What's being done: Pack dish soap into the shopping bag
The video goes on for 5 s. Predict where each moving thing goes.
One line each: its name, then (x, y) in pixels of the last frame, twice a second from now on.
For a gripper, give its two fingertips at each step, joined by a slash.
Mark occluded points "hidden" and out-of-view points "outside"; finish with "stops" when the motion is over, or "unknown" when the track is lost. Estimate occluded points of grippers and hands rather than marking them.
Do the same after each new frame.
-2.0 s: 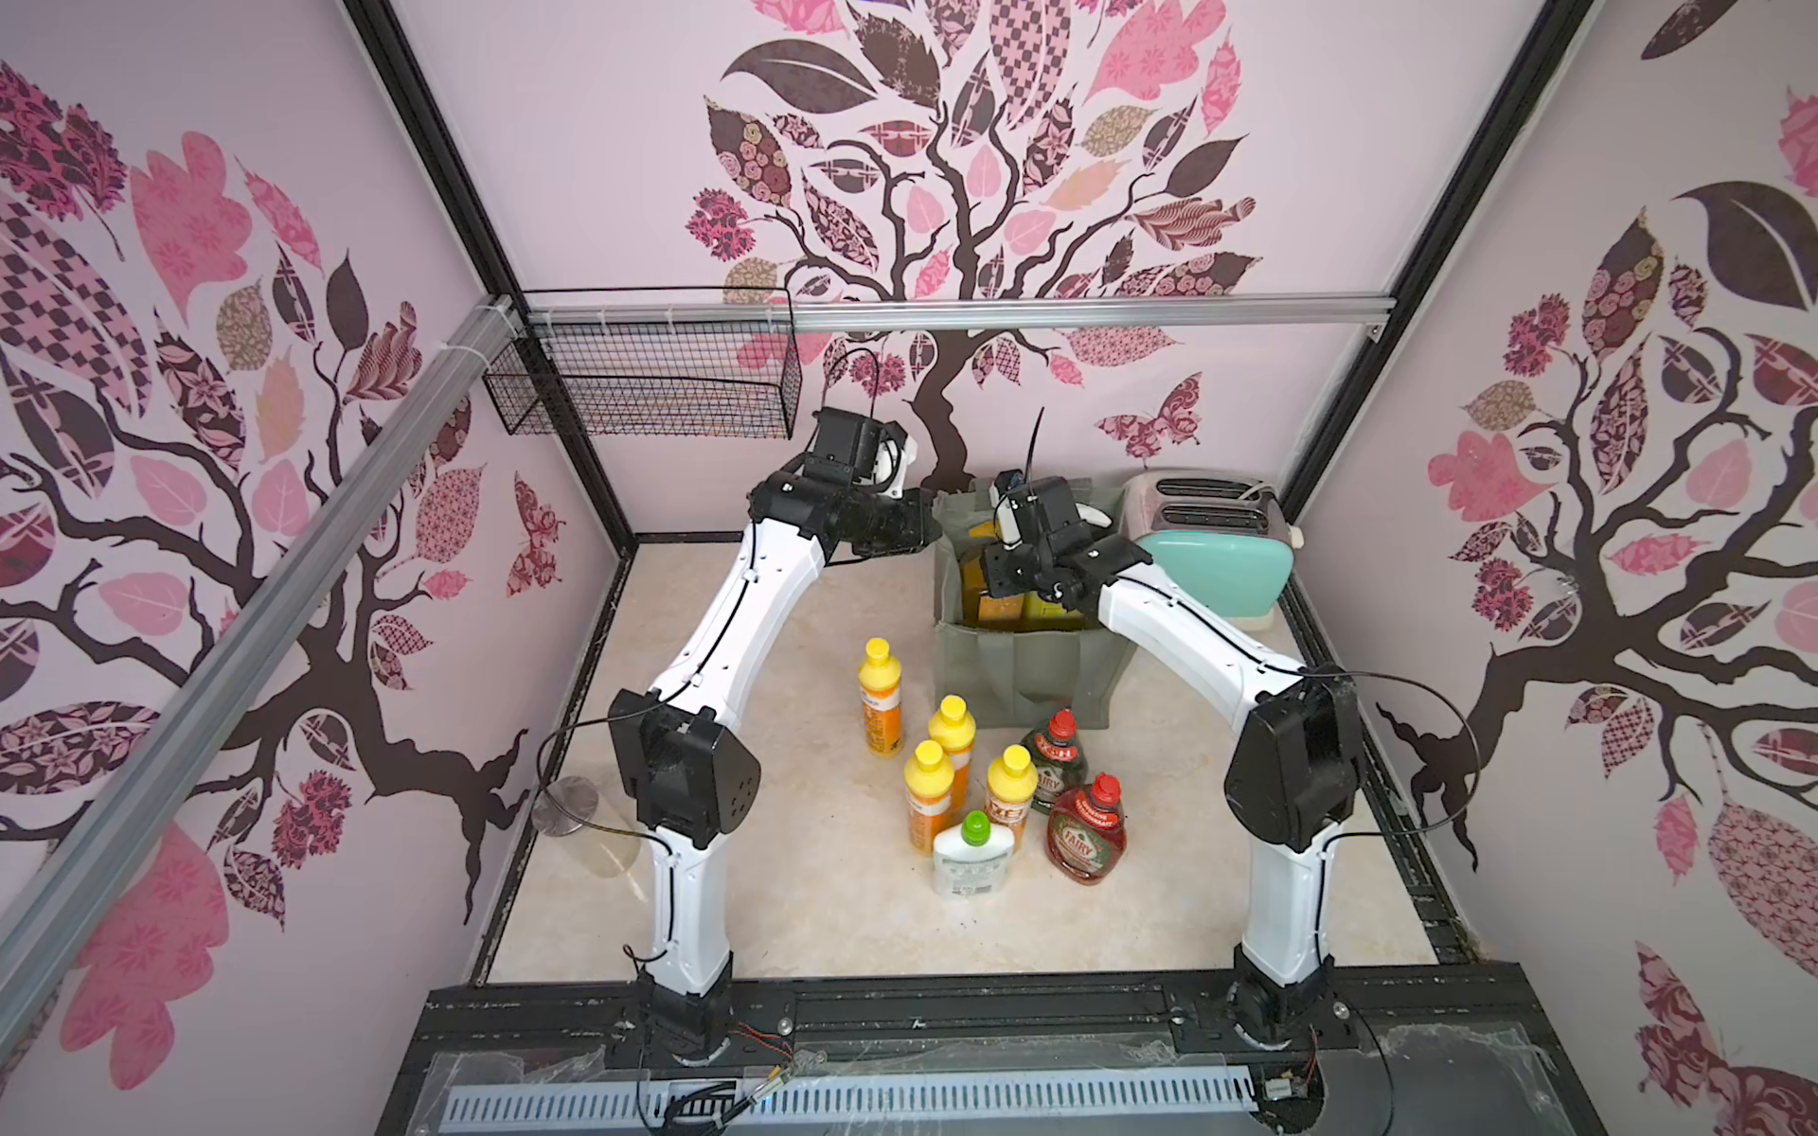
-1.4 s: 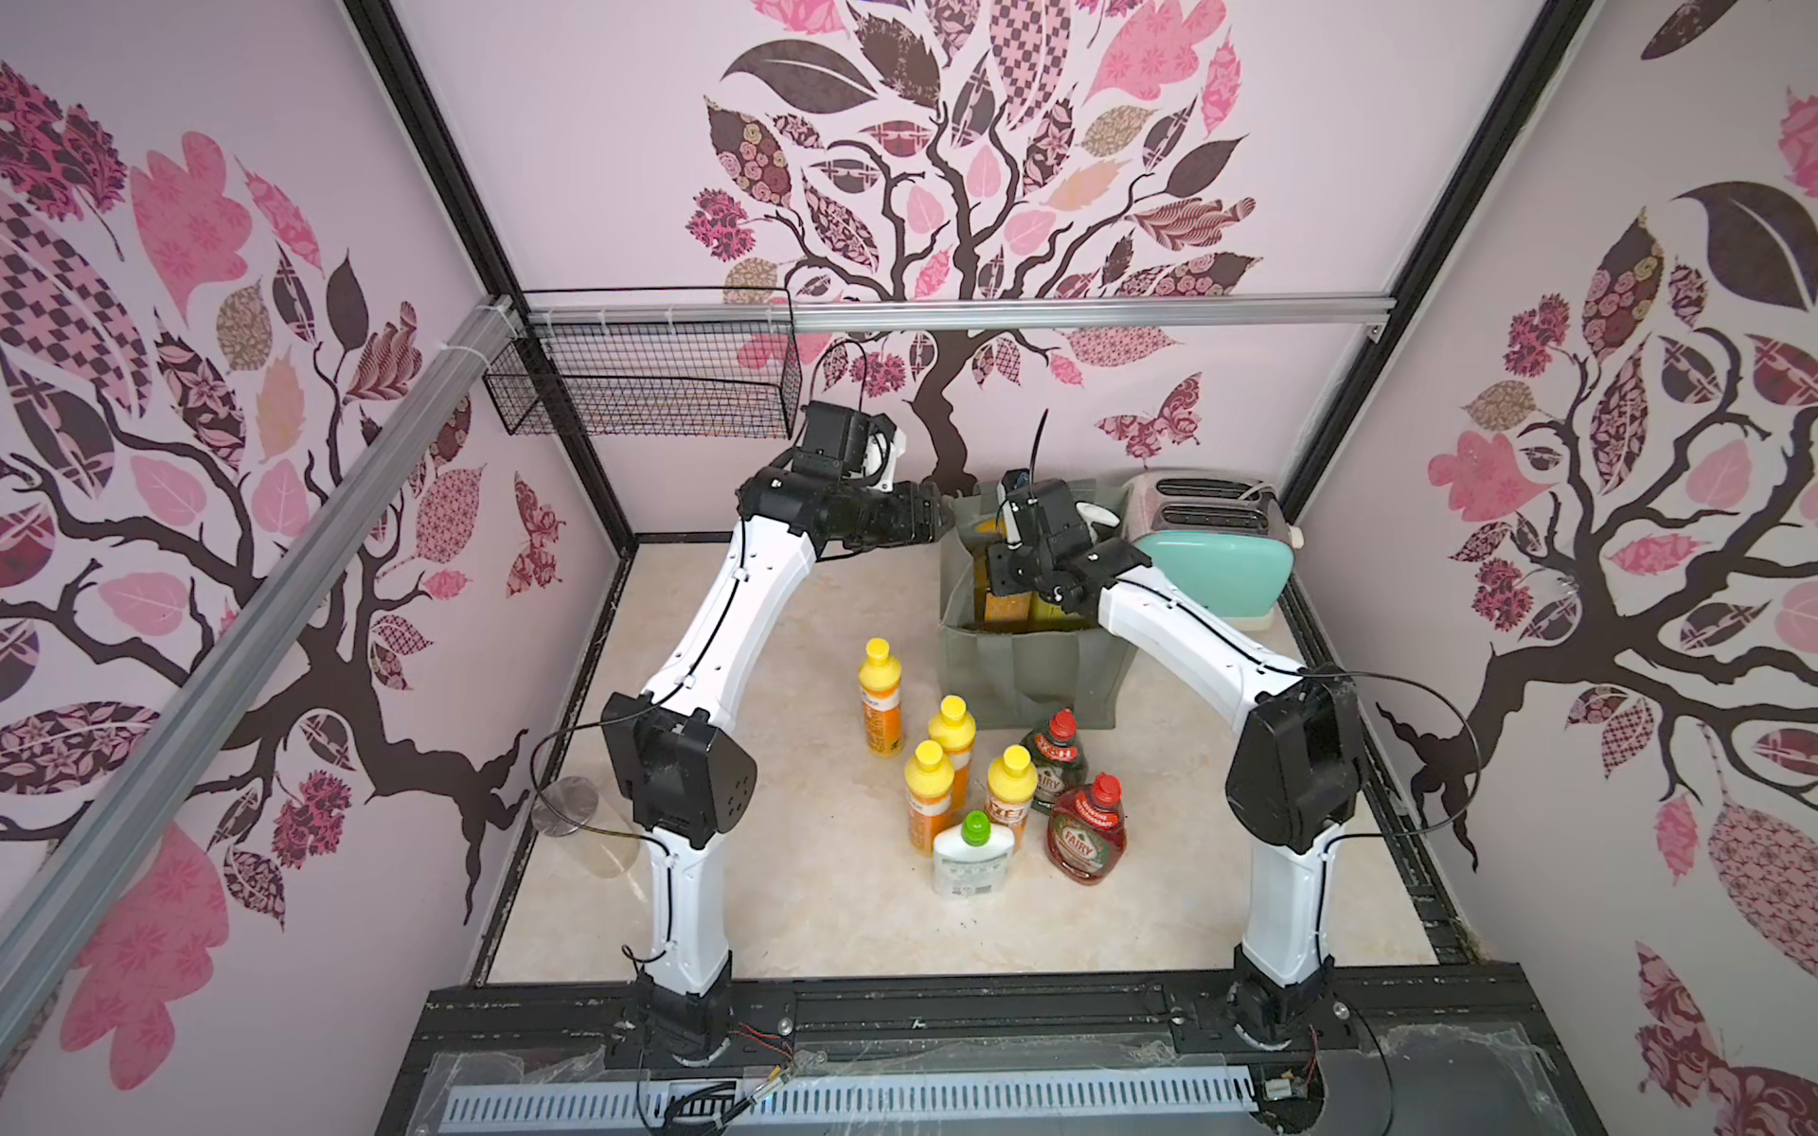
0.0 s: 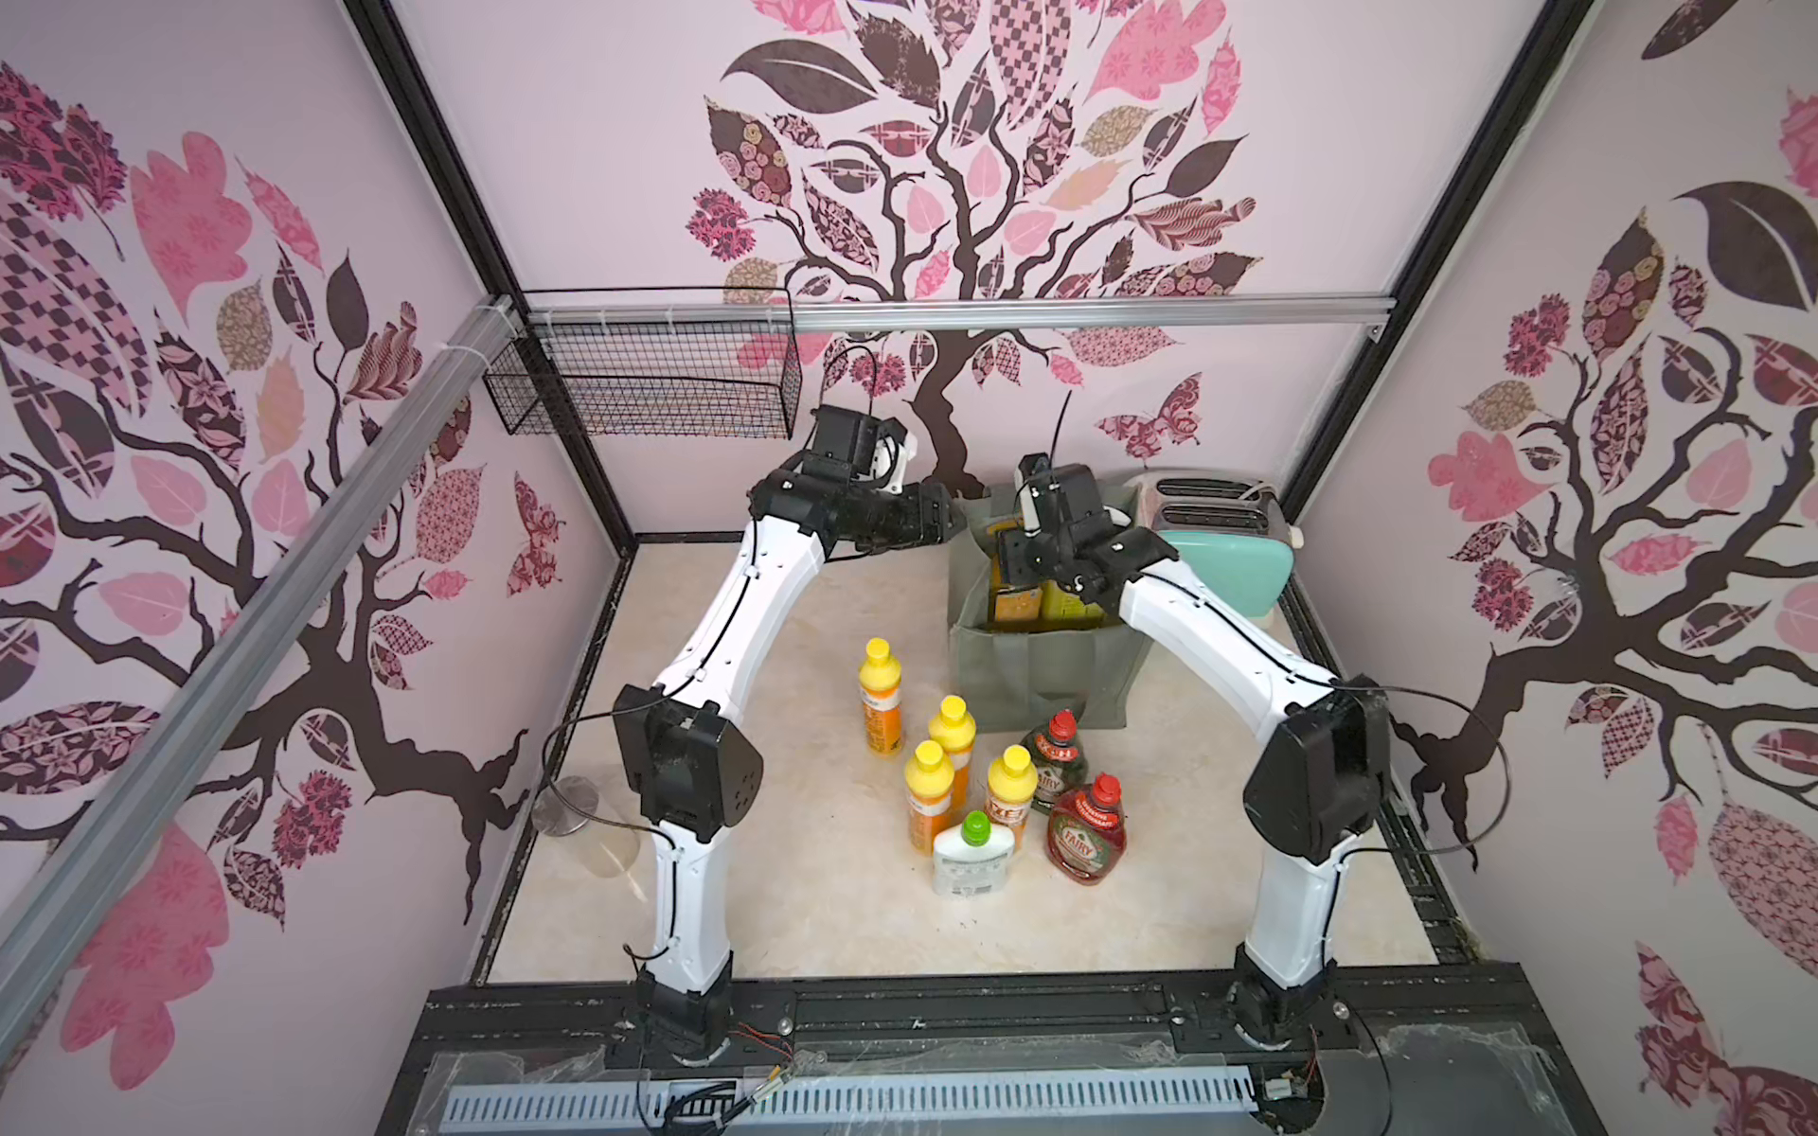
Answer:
yellow pump bottle: (1071, 582) (1076, 580) (1077, 579) (1078, 582) (1080, 586) (1084, 588) (1092, 592) (1096, 598) stops
robot's left gripper: (914, 528)/(960, 519) (940, 549)/(985, 544) (970, 552)/(974, 552) (957, 562)/(987, 561) (967, 604)/(1008, 612) (969, 616)/(976, 618) (951, 620)/(1000, 632) (952, 656)/(1009, 674) (974, 665)/(1030, 687) stops
robot's right gripper: (999, 538)/(1038, 529) (1075, 499)/(1116, 495) (1074, 530)/(1110, 528) (1069, 520)/(1103, 518) (1069, 520)/(1092, 515) (1068, 534)/(1090, 523) (1065, 530)/(1113, 509) (1087, 524)/(1153, 504) (1082, 589)/(1127, 580) (1097, 587)/(1145, 580) (1105, 540)/(1157, 531)

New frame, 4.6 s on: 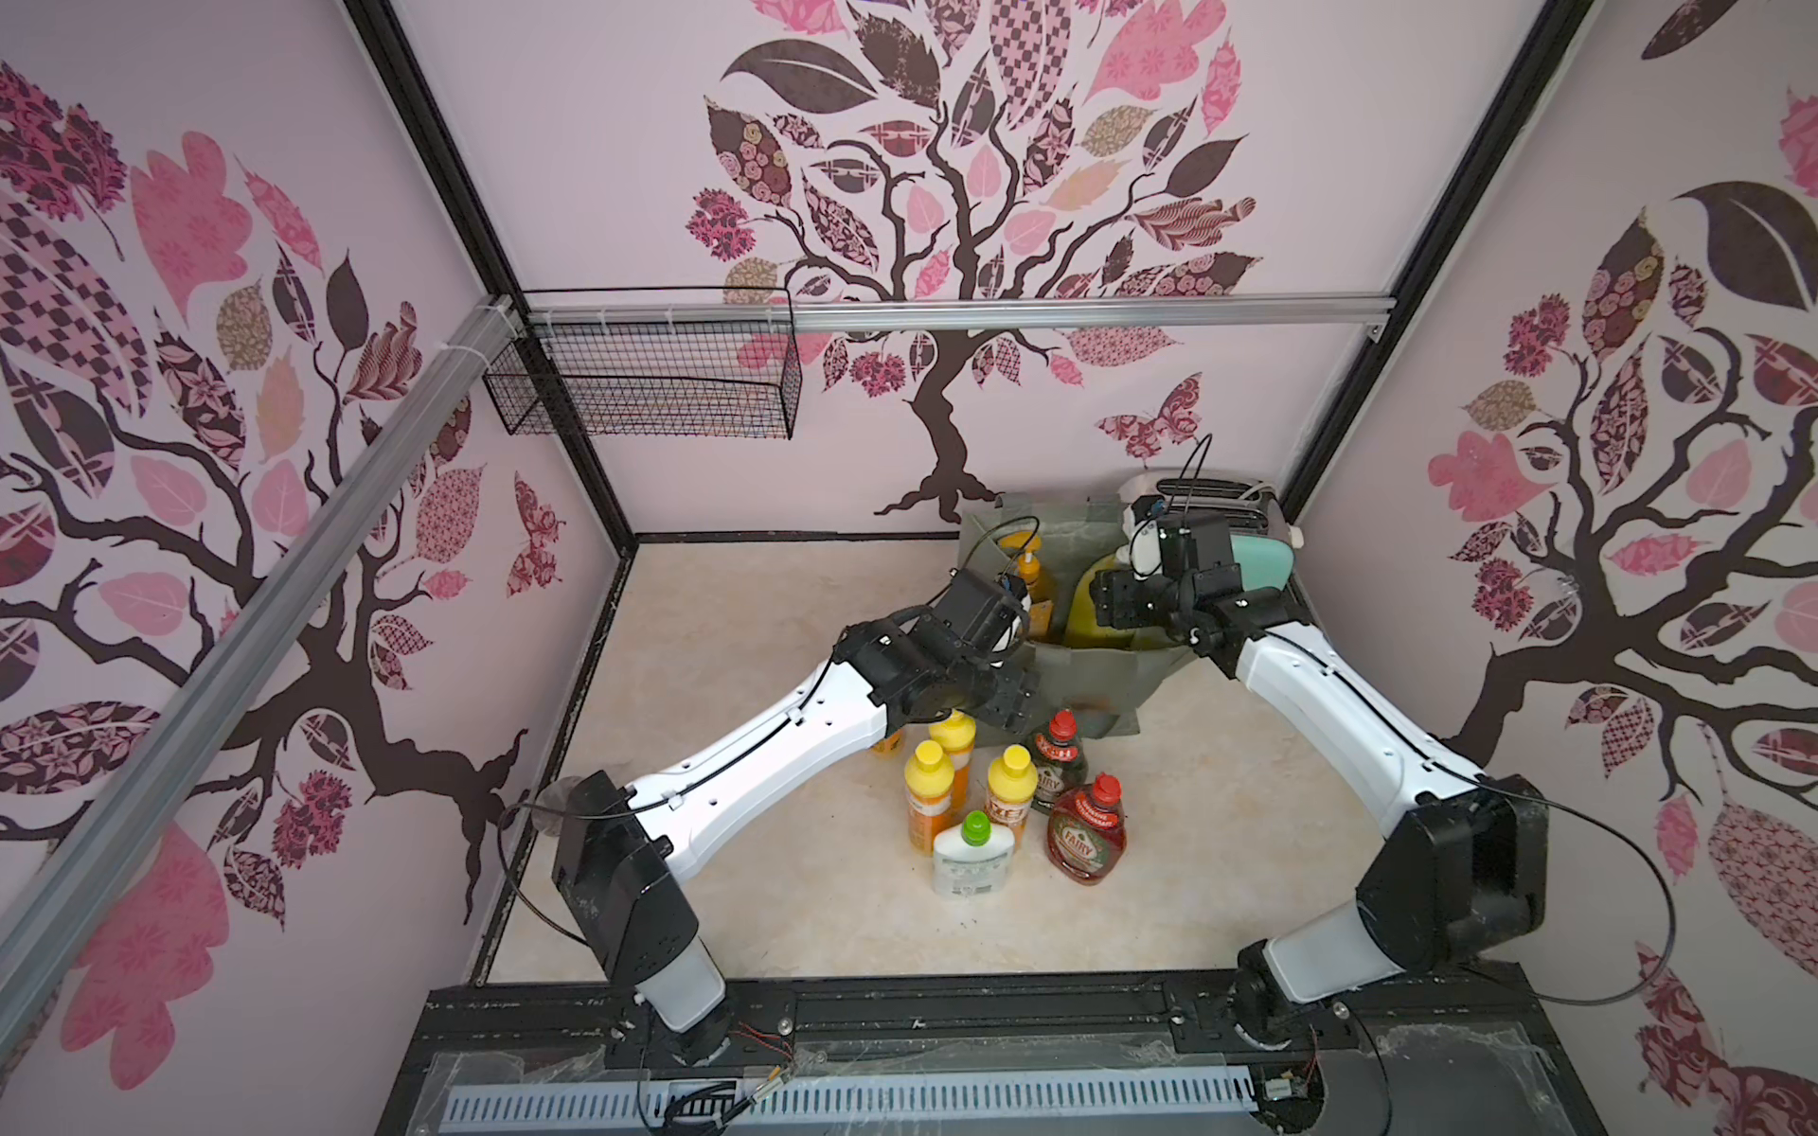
robot's left gripper: (979, 674)/(1036, 698) (976, 653)/(1035, 677) (959, 582)/(1018, 593) (982, 642)/(1025, 651) (1007, 660)/(1048, 672) (1015, 659)/(1057, 671) (1018, 660)/(1059, 673) (1020, 662)/(1061, 676) stops
robot's right gripper: (1093, 580)/(1143, 572) (1100, 534)/(1151, 524) (1120, 566)/(1164, 558) (1129, 603)/(1157, 600) (1106, 537)/(1139, 531) (1106, 545)/(1150, 537) (1097, 542)/(1141, 533) (1108, 540)/(1130, 535) (1097, 557)/(1121, 553) (1108, 505)/(1133, 503) (1091, 518)/(1114, 515)

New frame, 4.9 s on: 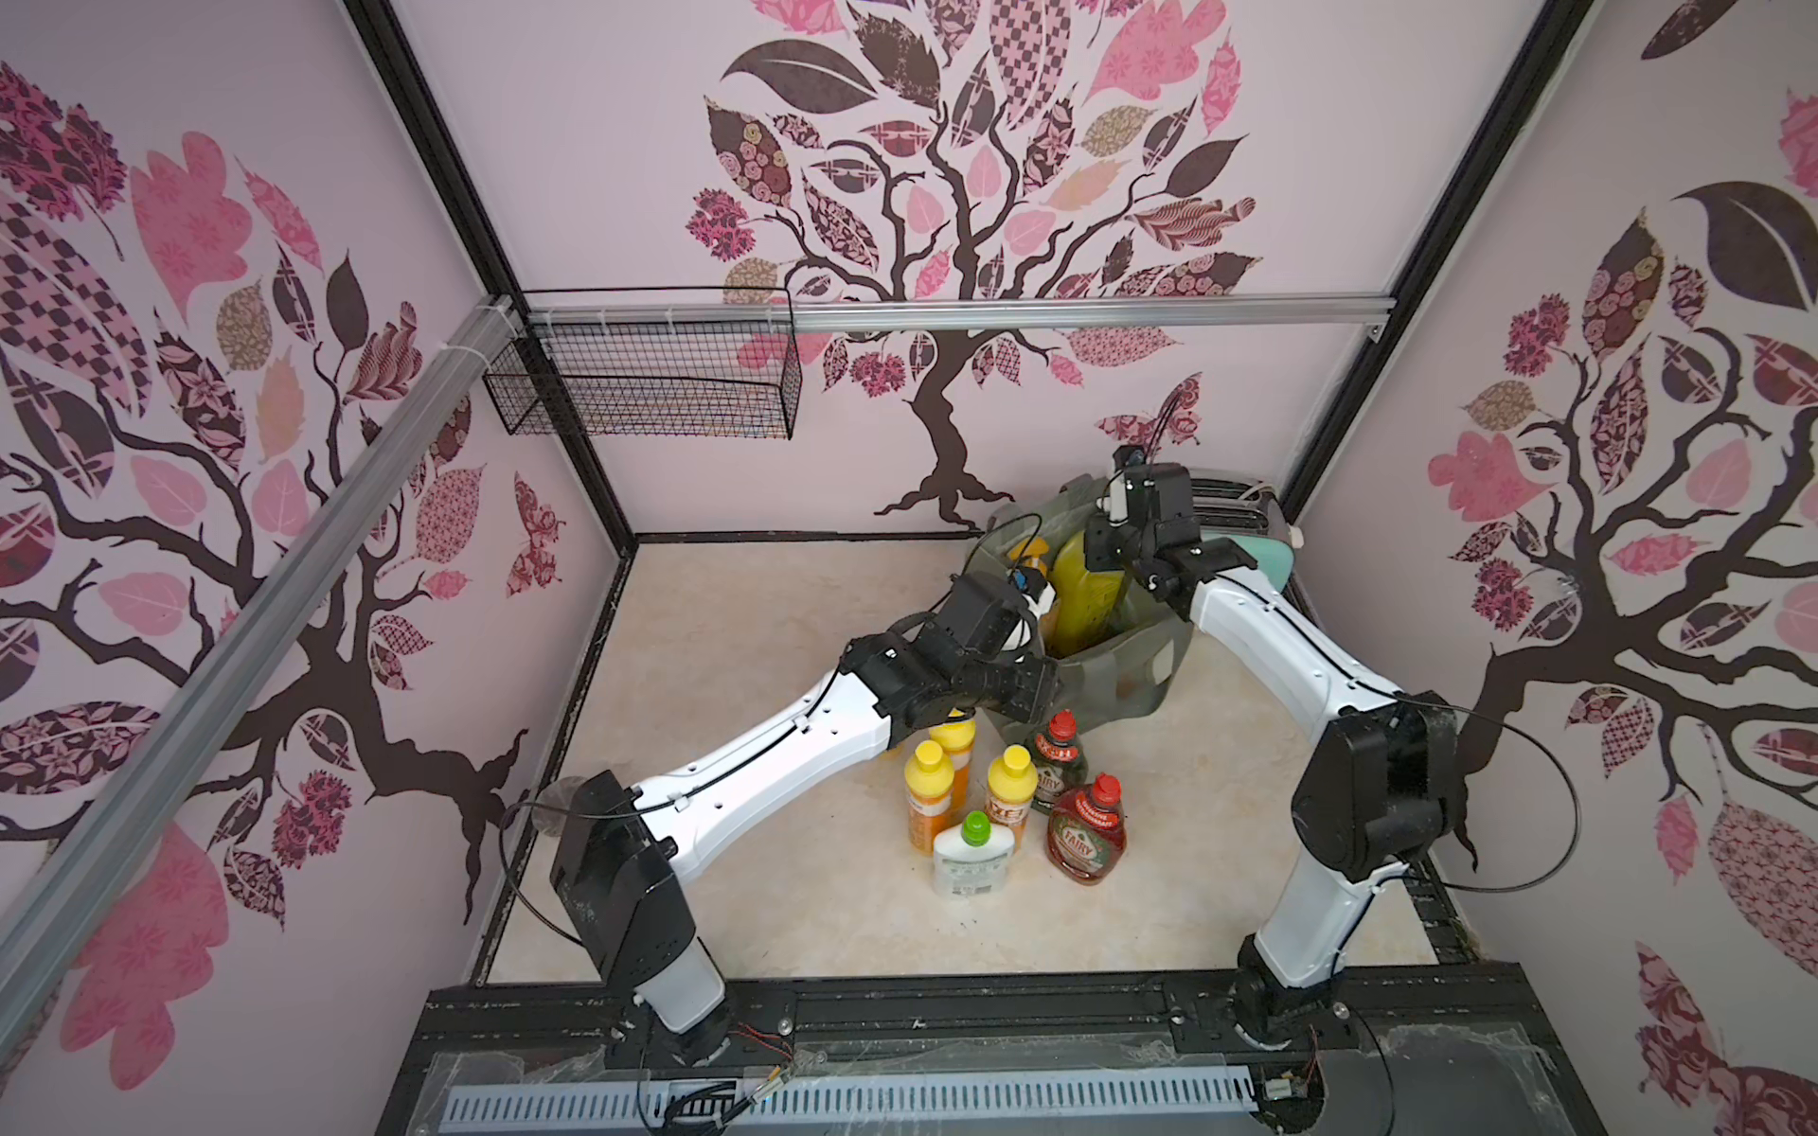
robot's left gripper: (1029, 673)/(1068, 687) (1010, 662)/(1055, 678) (945, 597)/(1009, 600) (1003, 571)/(1019, 571) (1000, 535)/(1002, 535) (969, 603)/(1004, 606) (986, 671)/(1022, 680) (1008, 683)/(1045, 695) (1000, 684)/(1037, 697) stops
robot's right gripper: (1092, 515)/(1117, 513) (1078, 503)/(1132, 497) (1148, 499)/(1228, 494) (1166, 579)/(1189, 578) (1162, 607)/(1171, 607) (1151, 567)/(1191, 560) (1075, 567)/(1111, 555) (1077, 593)/(1115, 581) (1026, 577)/(1066, 557) (1022, 564)/(1042, 554) (1035, 538)/(1038, 536)

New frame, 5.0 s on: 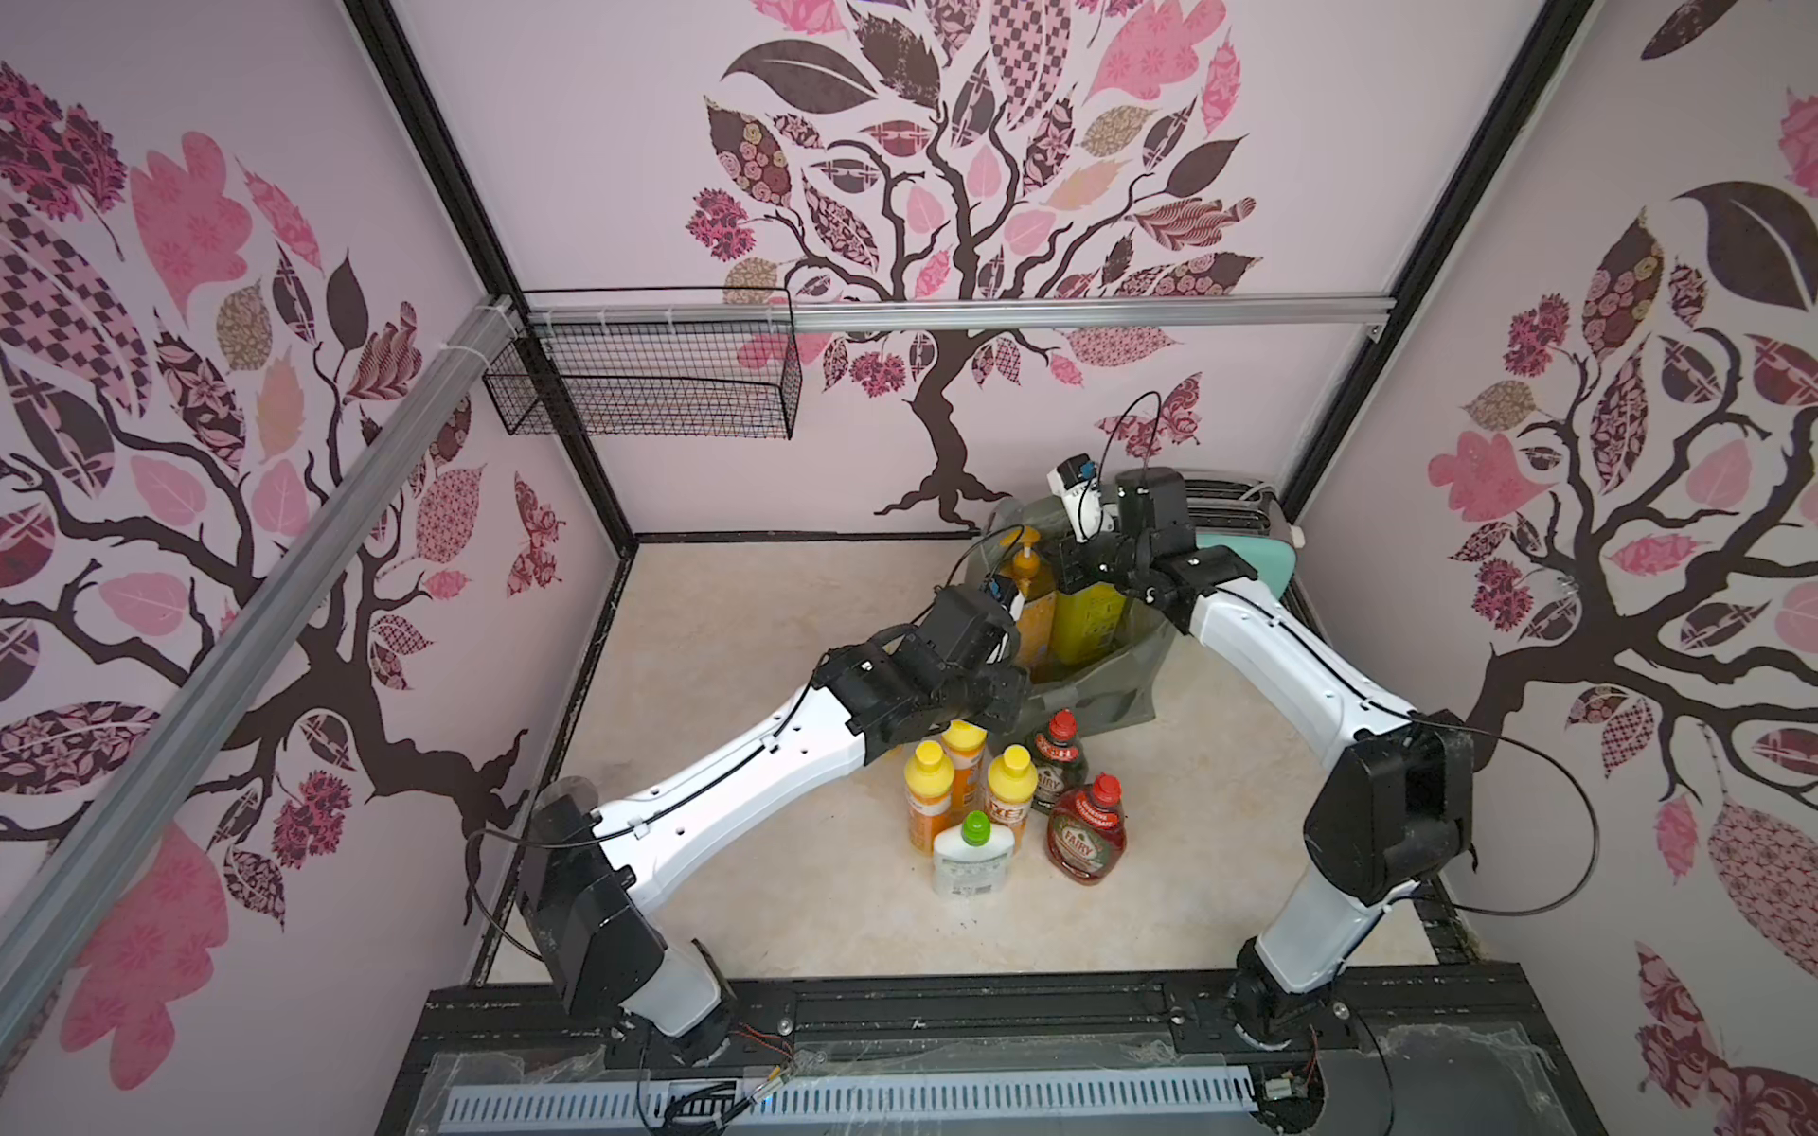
robot's left gripper: (993, 678)/(1030, 692) (994, 679)/(1031, 693) (994, 679)/(1030, 693) (990, 678)/(1027, 691) (989, 678)/(1026, 691) (987, 680)/(1024, 693) (954, 661)/(1005, 676) (949, 567)/(1003, 567) (987, 566)/(997, 566) (949, 512)/(950, 512) (946, 494)/(956, 494)
robot's right gripper: (1035, 537)/(1038, 536) (1033, 537)/(1052, 527) (1010, 574)/(1045, 554) (1023, 572)/(1043, 562) (1036, 566)/(1056, 555) (1028, 563)/(1048, 552) (1032, 552)/(1080, 530) (1133, 519)/(1207, 507) (1135, 561)/(1184, 555) (1143, 570)/(1146, 569) (1109, 576)/(1140, 573)

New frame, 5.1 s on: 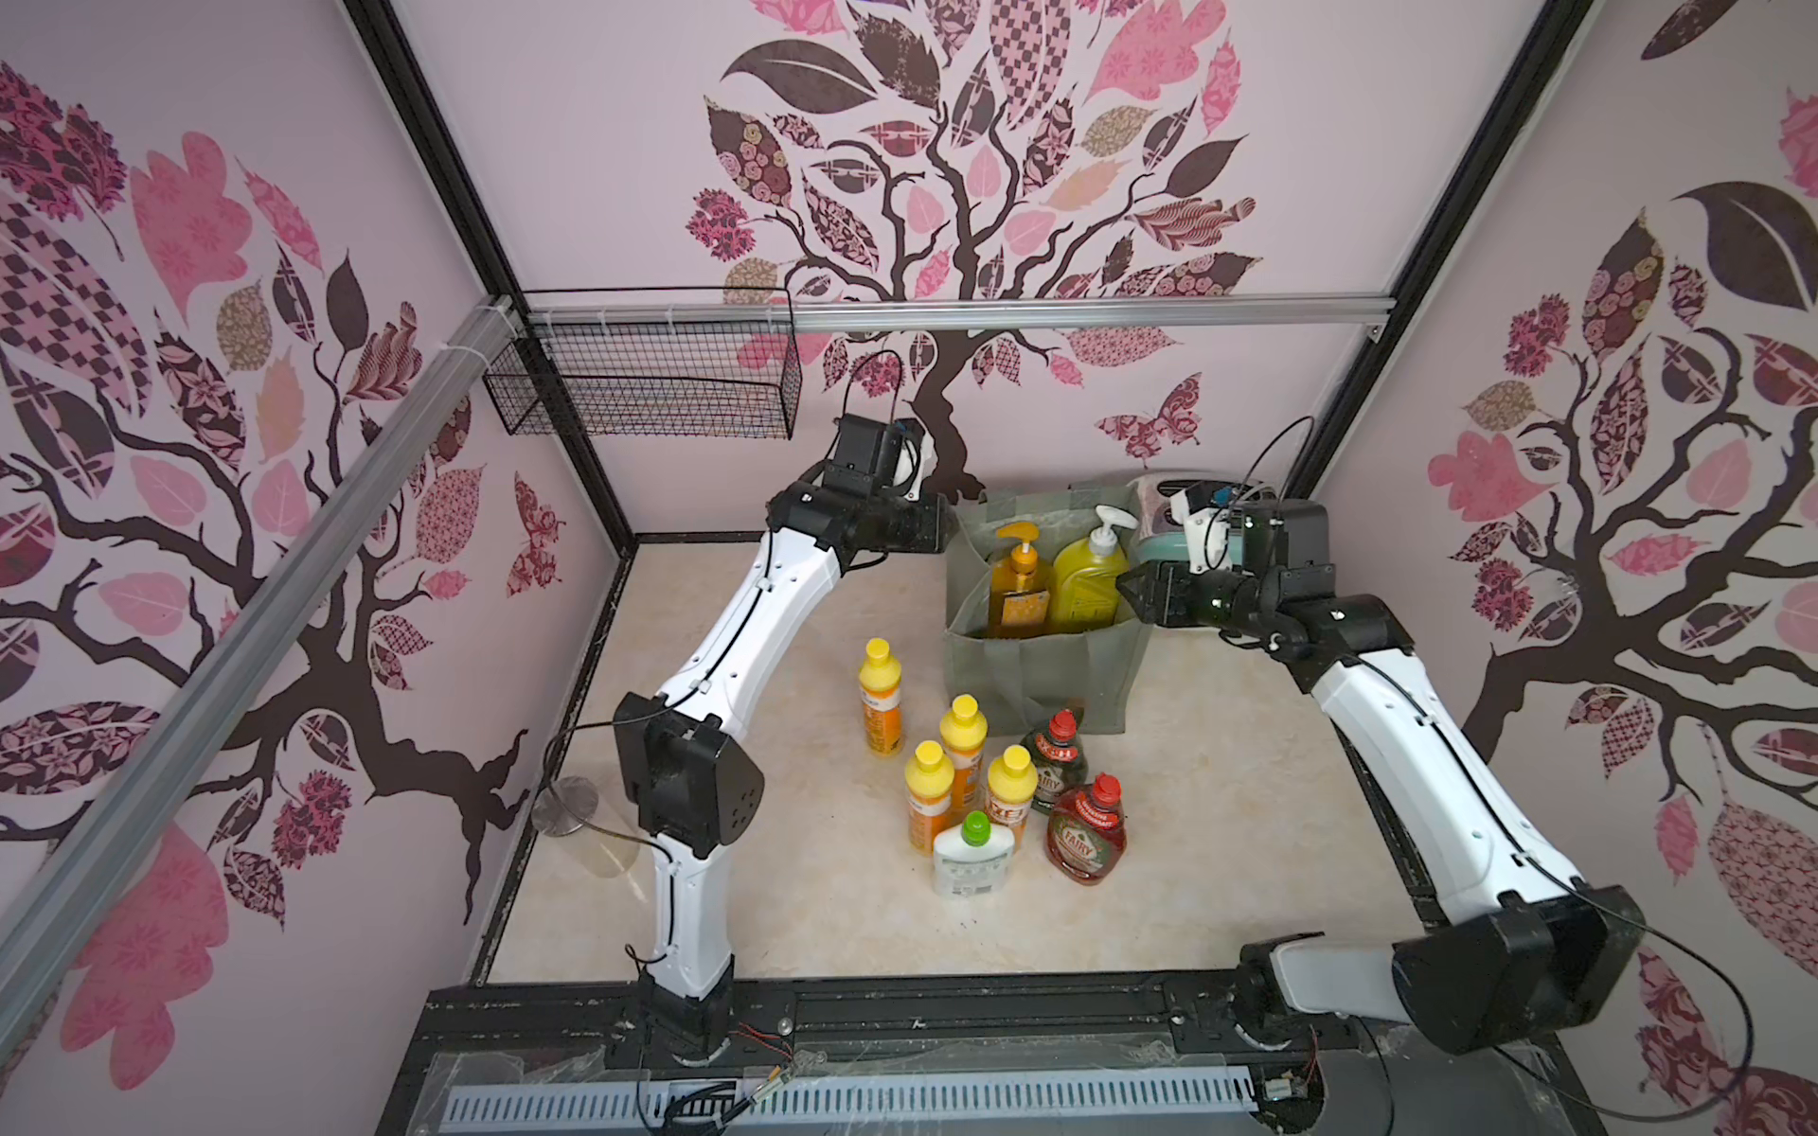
orange bottle with yellow cap: (1008, 795) (1008, 795) (1008, 795) (1008, 795) (1008, 795) (1008, 795) (1016, 795) (1040, 706) (1067, 589) (1087, 535) (1067, 584)
robot's left gripper: (929, 520)/(954, 520) (830, 621)/(890, 624) (822, 723)/(882, 729) (806, 774)/(864, 771) (791, 801)/(846, 792) (795, 802)/(850, 793) stops
robot's right gripper: (1115, 576)/(1149, 572) (1067, 656)/(1098, 634) (1020, 763)/(1058, 725) (996, 798)/(1039, 752) (988, 792)/(1030, 750) (978, 791)/(1012, 756) (989, 791)/(1018, 760) (1020, 710)/(1052, 674) (1062, 587)/(1106, 551) (1074, 513)/(1119, 491) (1039, 565)/(1076, 548)

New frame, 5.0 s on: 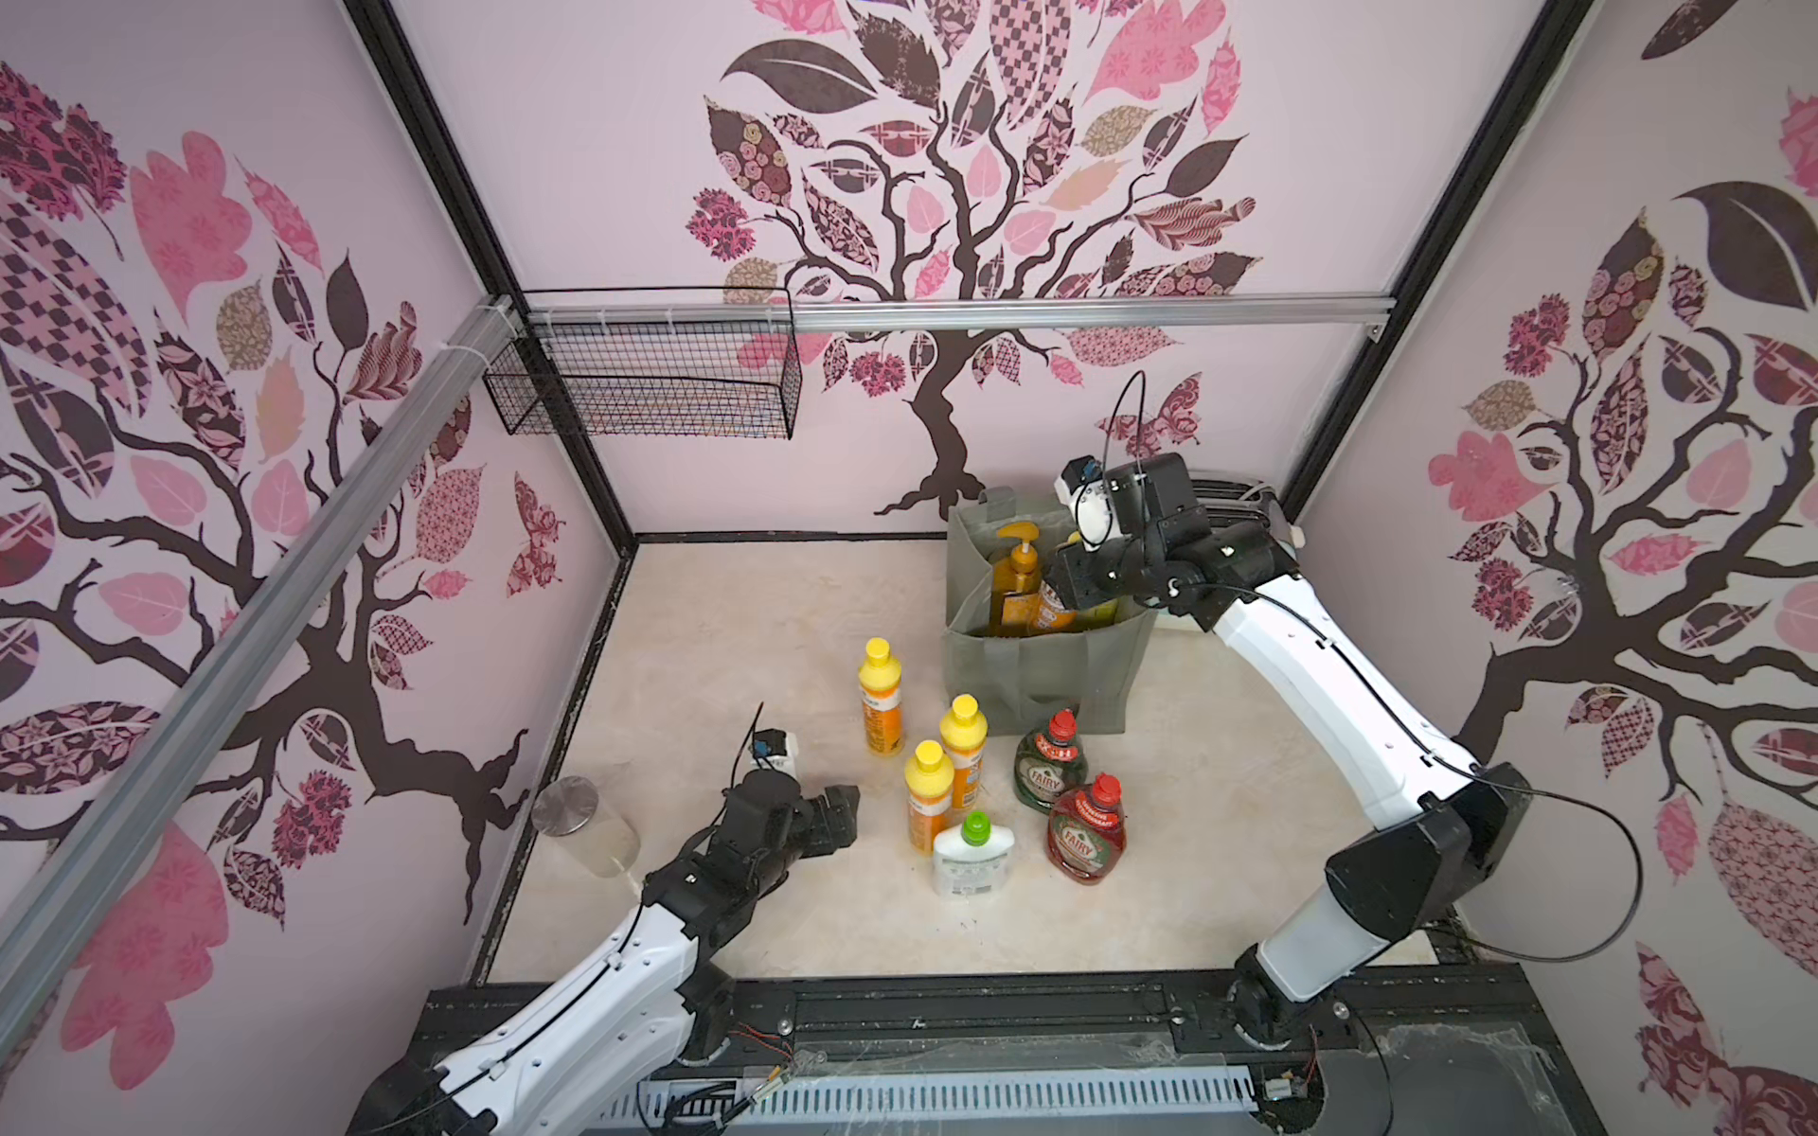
orange bottle with yellow cap: (1068, 582) (1054, 608) stops
robot's left gripper: (806, 802)/(859, 794) (806, 802)/(859, 795) (807, 802)/(860, 795) (805, 796)/(859, 790) (803, 752)/(856, 747) (797, 801)/(848, 803) (806, 792)/(854, 802) stops
robot's right gripper: (1042, 565)/(1079, 549) (1017, 593)/(1050, 579) (1021, 599)/(1054, 585) (1030, 535)/(1093, 511) (1081, 636)/(1133, 614) (1035, 751)/(1072, 717) (972, 794)/(1006, 747) (932, 794)/(969, 743) (907, 805)/(946, 751) (896, 809)/(936, 757) (896, 793)/(927, 755)

